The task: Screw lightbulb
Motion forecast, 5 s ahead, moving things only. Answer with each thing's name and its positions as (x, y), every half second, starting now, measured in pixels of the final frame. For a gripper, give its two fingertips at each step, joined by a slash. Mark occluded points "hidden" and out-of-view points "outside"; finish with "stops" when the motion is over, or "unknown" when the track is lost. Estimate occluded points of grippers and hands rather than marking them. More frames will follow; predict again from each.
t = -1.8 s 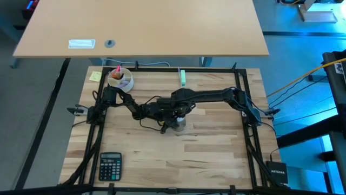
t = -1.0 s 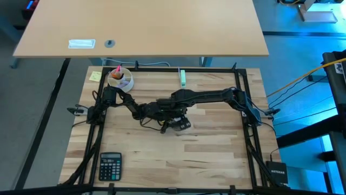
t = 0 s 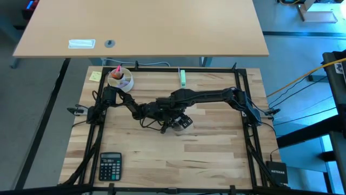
robot's right gripper: (179, 120)/(172, 112) (179, 122)/(173, 113) (178, 120)/(172, 108) (177, 119)/(181, 106) (172, 114)/(186, 109) (165, 117)/(178, 111) (166, 123)/(177, 116) (172, 121)/(185, 115) (173, 122)/(185, 117) (175, 119)/(183, 114) (180, 122)/(179, 113)

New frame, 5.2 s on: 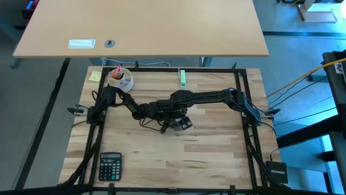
white lightbulb: (178, 116) (178, 116) (178, 116) (178, 116) (178, 116) (178, 116) (178, 116) hidden hidden (205, 103) (199, 103)
robot's right gripper: (182, 120)/(177, 112) (183, 119)/(178, 111) (181, 125)/(176, 115) (178, 126)/(186, 114) (173, 120)/(185, 114) (175, 120)/(182, 114) (178, 123)/(179, 113) (183, 125)/(177, 116) (180, 120)/(178, 109) (191, 101)/(197, 92) (191, 104)/(198, 98)

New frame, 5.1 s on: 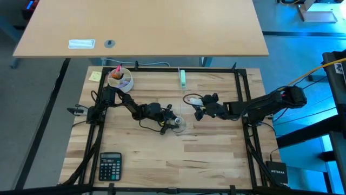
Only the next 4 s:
white lightbulb: (197, 102) (197, 107) (195, 108) stops
robot's left gripper: (179, 122)/(178, 127) (179, 122)/(178, 127) (179, 122)/(178, 127) (179, 121)/(178, 127) (179, 119)/(178, 127) (177, 112)/(175, 122) (165, 98)/(163, 110) (154, 97)/(152, 109) (143, 101)/(141, 112)
robot's right gripper: (192, 105)/(199, 98) (195, 109)/(201, 102) (193, 112)/(199, 104) (188, 111)/(195, 101) (185, 112)/(191, 101) (185, 112)/(191, 102) (184, 120)/(188, 108) (188, 123)/(185, 108) (206, 120)/(202, 106)

